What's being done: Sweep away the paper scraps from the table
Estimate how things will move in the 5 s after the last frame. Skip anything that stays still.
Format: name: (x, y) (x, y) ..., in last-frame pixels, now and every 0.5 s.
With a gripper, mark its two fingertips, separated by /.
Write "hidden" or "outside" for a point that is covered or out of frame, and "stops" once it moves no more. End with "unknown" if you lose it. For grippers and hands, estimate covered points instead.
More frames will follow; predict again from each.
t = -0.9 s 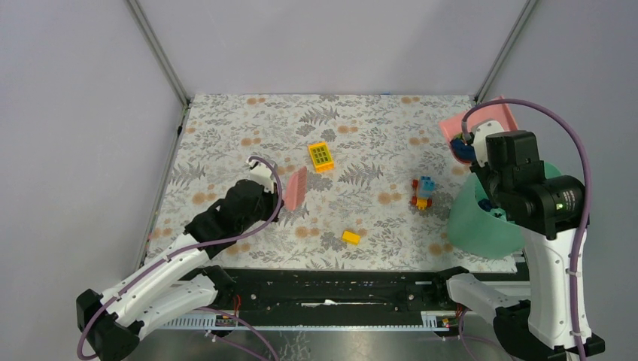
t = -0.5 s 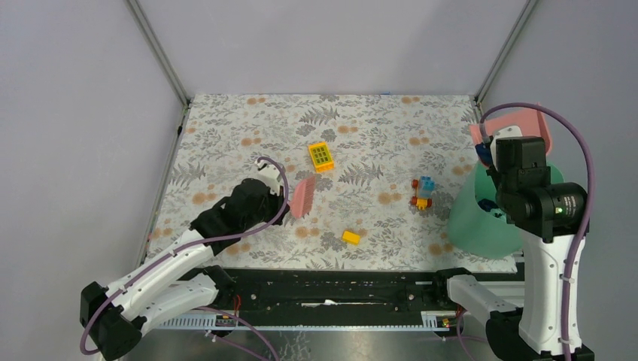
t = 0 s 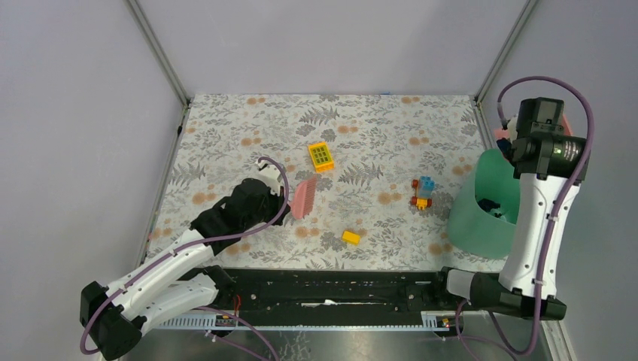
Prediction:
pink hand brush: (296, 196) (296, 196) (295, 197) (294, 199) (293, 201) (290, 196) (290, 200) (296, 211) stops
pink dustpan: (533, 138) (543, 167) (554, 173) (563, 174) (530, 101) (439, 116) (366, 187) (361, 206) stops
dark blue paper scrap: (505, 148) (506, 178) (493, 163) (486, 200) (485, 201) (485, 201) hidden hidden (485, 201) stops
robot's left gripper: (288, 207)/(289, 207) (287, 207)/(289, 207) (286, 207)/(288, 208) (286, 209)/(288, 209) (286, 209)/(288, 210) (283, 188)/(284, 188) (281, 210)/(282, 209) (285, 227)/(289, 219) (279, 229)/(299, 213) (268, 191)/(298, 192) (257, 174)/(287, 180)
robot's right gripper: (546, 188)/(558, 183) (571, 209)/(582, 200) (593, 190)/(600, 179) (610, 185)/(614, 172) (572, 141)/(582, 132) (428, 153)/(434, 147) (392, 213)/(397, 208) (392, 228)/(396, 223) (384, 230)/(400, 211) (369, 200)/(388, 181) (355, 171)/(378, 157)

